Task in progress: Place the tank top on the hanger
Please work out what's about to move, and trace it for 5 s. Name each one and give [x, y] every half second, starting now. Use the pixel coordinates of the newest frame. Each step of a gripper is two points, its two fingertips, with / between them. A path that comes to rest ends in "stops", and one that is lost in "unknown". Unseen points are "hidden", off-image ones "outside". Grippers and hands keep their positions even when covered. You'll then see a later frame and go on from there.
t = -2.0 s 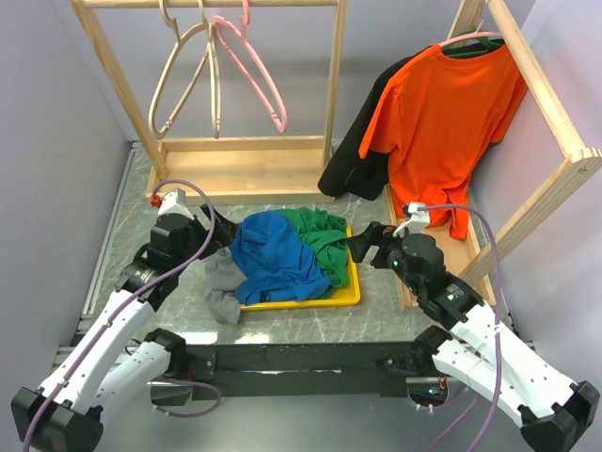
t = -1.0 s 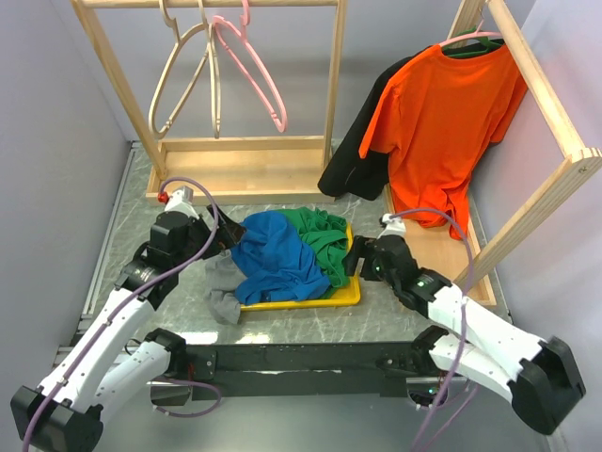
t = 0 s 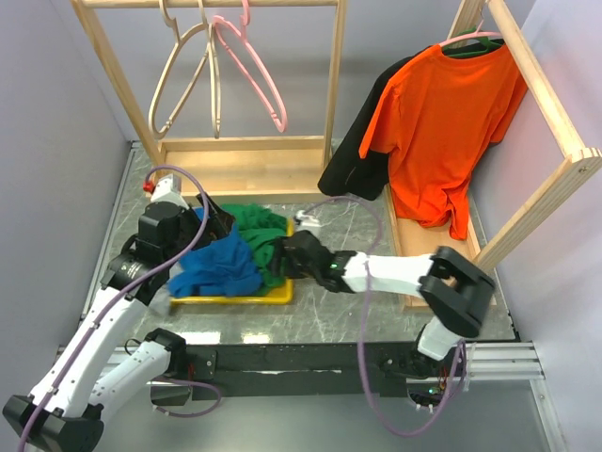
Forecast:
blue tank top: [211, 256] [156, 250] [147, 247] [150, 247] [148, 242] [128, 188] [195, 210] [264, 255] [306, 290] stops
yellow tray: [227, 261] [174, 258] [162, 256] stops
green garment: [255, 244] [203, 247] [191, 248] stops
gray garment: [177, 271] [126, 260] [115, 259] stops
robot's left gripper: [203, 229]/[231, 218] [171, 240]/[198, 219] [141, 252]/[164, 224] [135, 262]/[148, 238] [140, 224]/[140, 224] [93, 147]/[93, 147] [163, 156]/[163, 156] [283, 228]/[283, 228] [277, 240]/[300, 236] [246, 255]/[252, 253] [247, 266]/[258, 262]
robot's right gripper: [268, 266]/[289, 266] [211, 268]/[232, 268] [209, 270]/[229, 268] [258, 271]/[277, 267] [286, 260]/[305, 255] [292, 250]/[314, 244] [314, 230]/[340, 225] [334, 232]/[361, 230] [334, 251]/[362, 250] [307, 252]/[326, 250] [298, 249]/[311, 247]

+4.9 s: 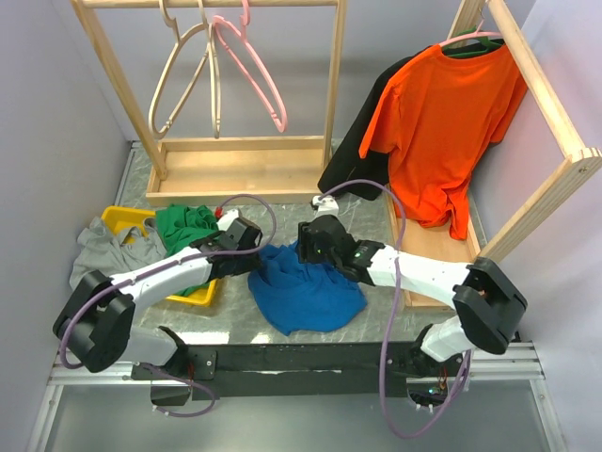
blue tank top: [306, 288] [306, 288] [306, 287] [302, 265] [300, 219] [305, 188] [304, 264] stops
robot's left gripper: [245, 266]/[257, 262] [247, 270]/[256, 266] [253, 270]/[253, 270] [247, 232]/[249, 232] [233, 156]/[233, 156] [223, 128]/[223, 128] [249, 255]/[269, 254] [251, 175]/[275, 176] [234, 61]/[269, 48] [255, 82]/[287, 76] [253, 82]/[278, 77]
robot's right gripper: [297, 249]/[312, 246] [298, 248]/[310, 246] [307, 251]/[309, 251] [325, 218]/[325, 218] [364, 160]/[364, 160] [395, 129]/[395, 129] [337, 254]/[342, 254] [330, 239]/[354, 240] [336, 239]/[359, 239] stops

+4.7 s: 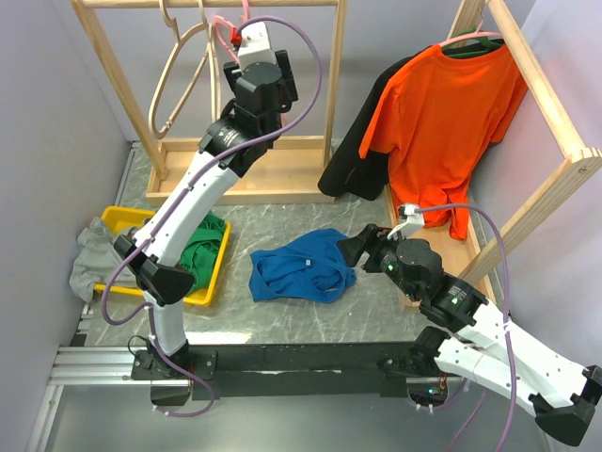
pink hanger: [250, 68] [250, 68] [250, 68] [250, 68] [251, 69] [250, 68] [255, 66] [264, 64] [269, 76] [275, 123] [276, 191]
robot's left gripper: [252, 82]/[281, 75] [255, 87]/[279, 82] [264, 97]/[281, 94] [263, 95]/[271, 94] [259, 91]/[272, 89] [254, 83]/[278, 79] [266, 89]/[276, 88] [277, 86]/[279, 86] [264, 86]/[266, 86] [261, 146]/[263, 146] [242, 214]/[244, 215]
robot's right gripper: [339, 241]/[362, 243] [338, 244]/[362, 245] [339, 247]/[362, 248] [337, 250]/[359, 251] [336, 250]/[358, 251] [336, 249]/[358, 251] [337, 249]/[359, 250] [337, 249]/[359, 250] [337, 249]/[359, 250] [338, 248]/[361, 249] [338, 261]/[357, 261]

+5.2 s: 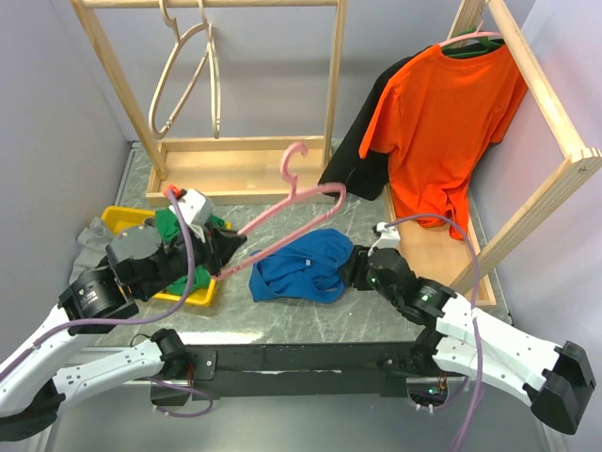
pink hanger: [280, 220] [271, 247] [265, 267] [271, 274] [286, 272] [306, 268] [316, 264] [319, 261] [320, 259] [321, 257] [323, 254]
robot's left gripper: [244, 235]/[246, 236] [227, 259]/[228, 260] [221, 274]/[222, 276] [228, 281]/[229, 282] [249, 276]/[250, 278] [273, 271]/[274, 272] [283, 269]/[284, 270] [280, 272]/[281, 273] [281, 270]/[282, 271] [283, 268]/[284, 269] [268, 246]/[286, 252]
robot's right gripper: [339, 268]/[353, 268] [338, 273]/[348, 273] [345, 271]/[345, 271] [344, 259]/[344, 259] [345, 254]/[345, 254] [344, 249]/[344, 249] [340, 247]/[347, 247] [326, 233]/[342, 229] [313, 229]/[330, 224] [320, 226]/[324, 225] [322, 223]/[327, 222]

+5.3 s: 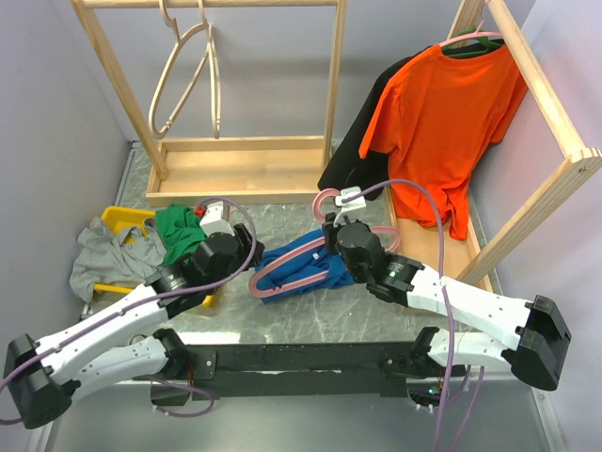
blue tank top: [307, 266] [307, 266] [307, 266] [306, 266] [304, 265] [302, 256] [301, 242] [298, 240] [296, 237] [290, 231] [285, 251]
pink hanger: [325, 253] [329, 252] [333, 251] [337, 247] [338, 240] [328, 227] [309, 206] [297, 199] [293, 196] [287, 191] [284, 210]
robot's left gripper: [246, 248]/[261, 245] [252, 260]/[265, 256] [261, 268]/[266, 267] [258, 266]/[258, 266] [253, 266]/[253, 266] [258, 228]/[258, 228] [257, 190]/[257, 190] [240, 188]/[266, 183] [210, 163]/[241, 170] [202, 156]/[232, 170] [232, 212]/[251, 228]
robot's right gripper: [325, 224]/[330, 223] [330, 224]/[335, 223] [334, 224]/[339, 223] [340, 223]/[345, 222] [340, 215]/[345, 215] [329, 200]/[334, 200] [311, 180]/[317, 179] [297, 173]/[302, 173] [293, 158]/[299, 157] [285, 154]/[291, 150] [275, 178]/[280, 174]

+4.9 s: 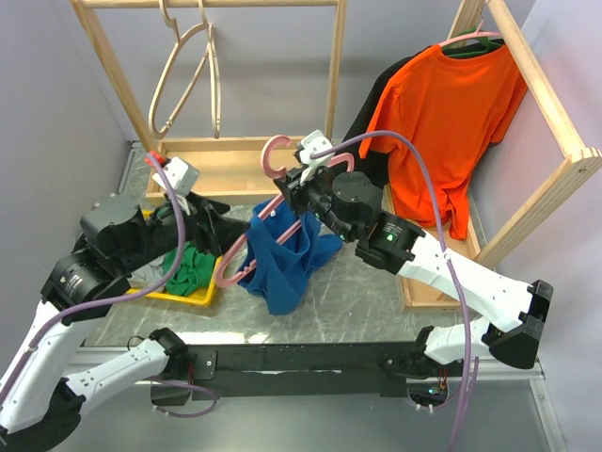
blue tank top: [285, 251] [285, 251] [284, 252] [284, 251] [284, 247] [284, 244] [285, 233] [281, 205] [278, 162] [281, 175] [281, 162]
pink hanger: [284, 210] [281, 211] [280, 211] [279, 211] [276, 205] [275, 203] [272, 197] [267, 161] [268, 111] [279, 125] [280, 96]
robot's left gripper: [230, 207]/[250, 222] [242, 224]/[258, 237] [255, 229]/[255, 229] [256, 230]/[256, 230] [251, 226]/[251, 226] [251, 224]/[251, 224] [248, 221]/[248, 221] [243, 191]/[244, 192] [237, 135]/[238, 135] [267, 144]/[268, 144] [272, 112]/[272, 112]
robot's right gripper: [275, 178]/[280, 174] [274, 178]/[278, 174] [274, 177]/[279, 174] [269, 185]/[300, 166] [298, 200]/[323, 188] [298, 193]/[304, 190] [311, 165]/[311, 165] [304, 167]/[325, 162] [333, 138]/[358, 133] [325, 188]/[348, 185] [329, 210]/[350, 207]

